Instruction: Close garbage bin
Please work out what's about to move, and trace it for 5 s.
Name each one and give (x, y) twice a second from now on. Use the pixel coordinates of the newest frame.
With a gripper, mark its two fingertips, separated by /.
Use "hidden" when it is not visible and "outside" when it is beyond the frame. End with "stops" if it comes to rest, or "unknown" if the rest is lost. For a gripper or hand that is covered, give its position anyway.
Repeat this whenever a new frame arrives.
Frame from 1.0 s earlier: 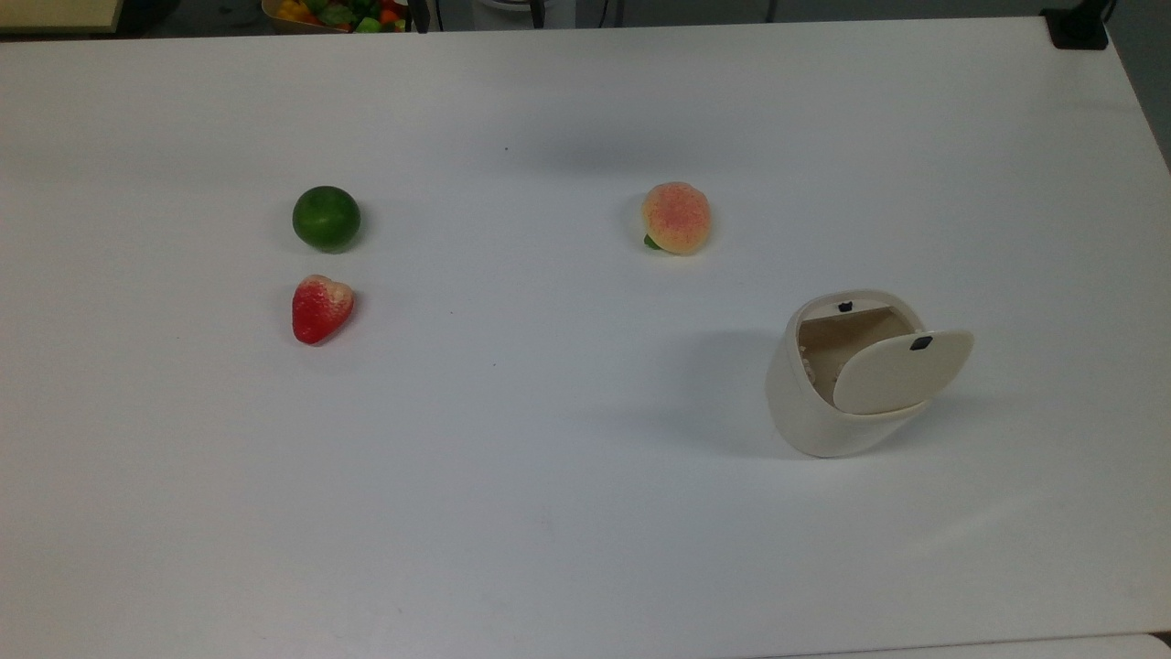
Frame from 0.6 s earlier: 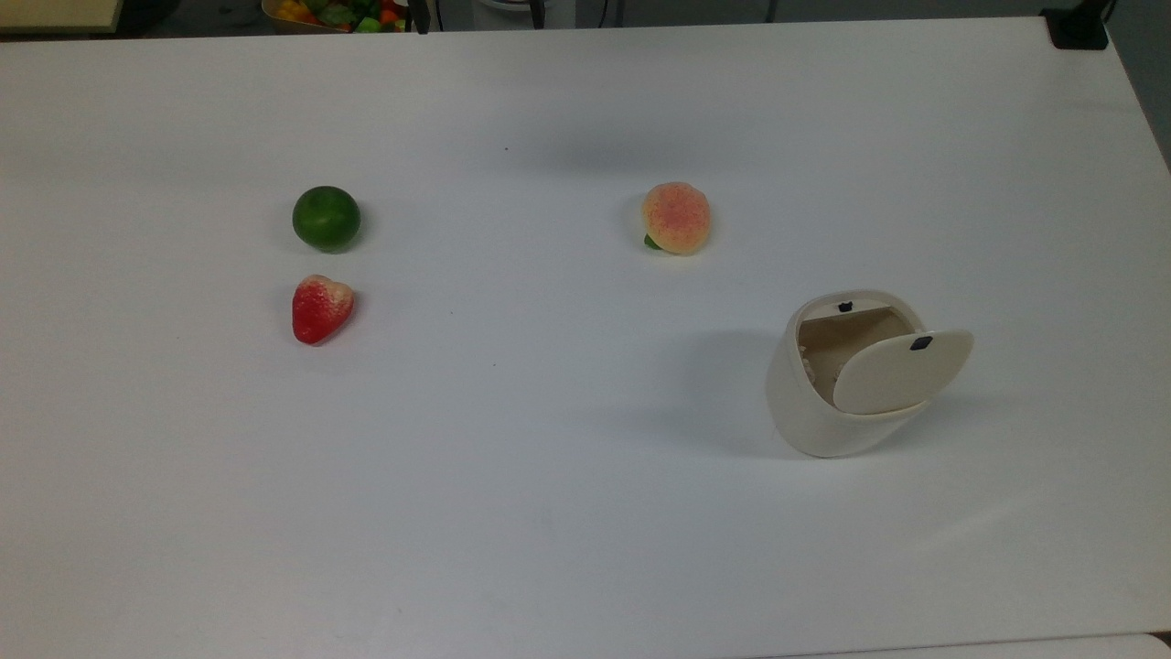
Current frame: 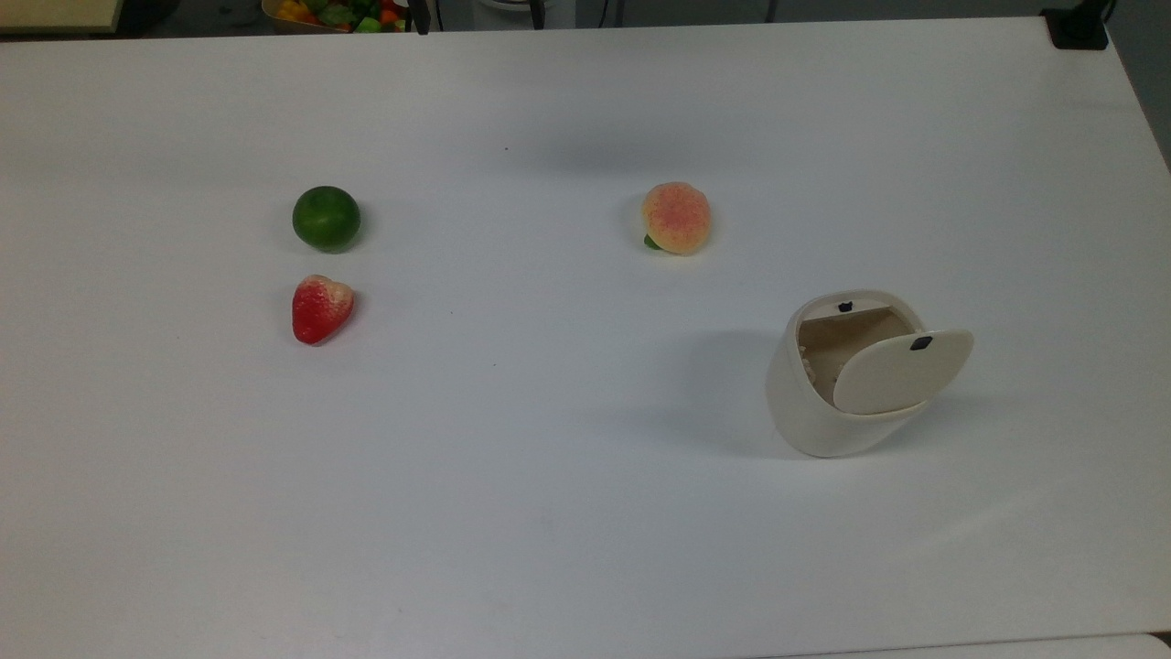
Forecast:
gripper: (430, 30)/(535, 25) (447, 39)/(525, 34) (489, 45)/(492, 44) (529, 84)/(532, 84) (621, 132)/(624, 132) (751, 180)/(755, 179) (850, 260)/(855, 259) (893, 328)/(897, 326) (891, 355)/(895, 354) (882, 368)/(886, 367) (877, 369)/(880, 368)

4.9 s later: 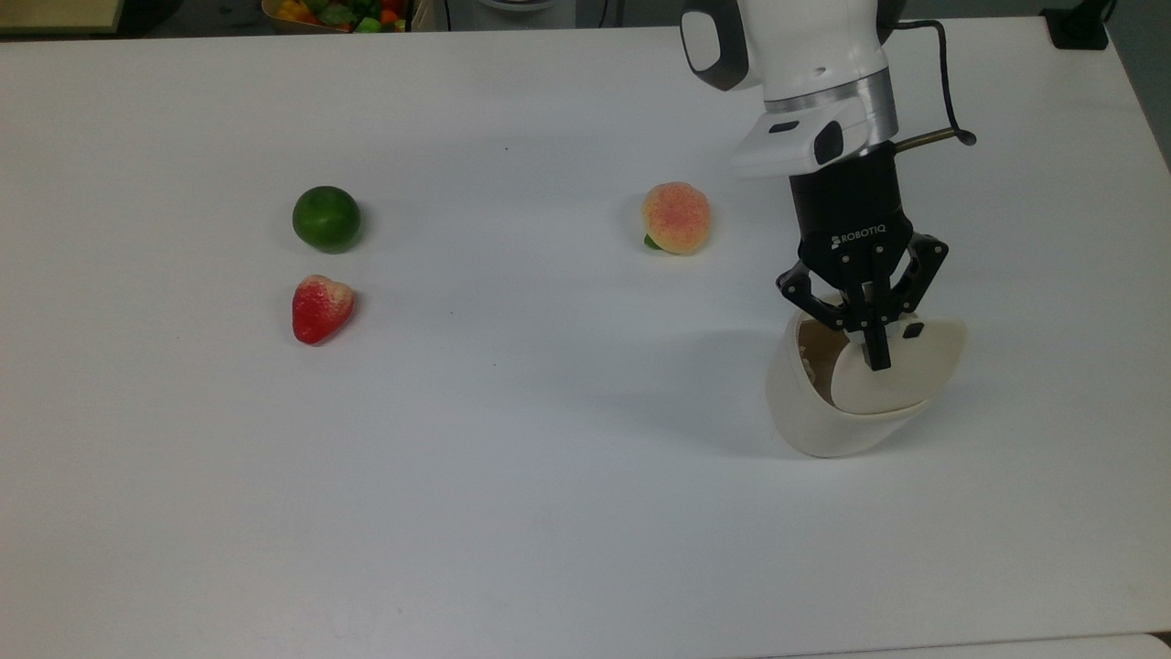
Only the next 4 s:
white garbage bin lid: (897, 364) (881, 354) (869, 350) stops
gripper: (879, 369)/(882, 368) (877, 350)/(881, 350) (873, 326)/(876, 325) (853, 320)/(856, 319) (852, 320)/(855, 319) (833, 292)/(838, 292) (771, 159)/(814, 152) (643, 15)/(752, 5) outside

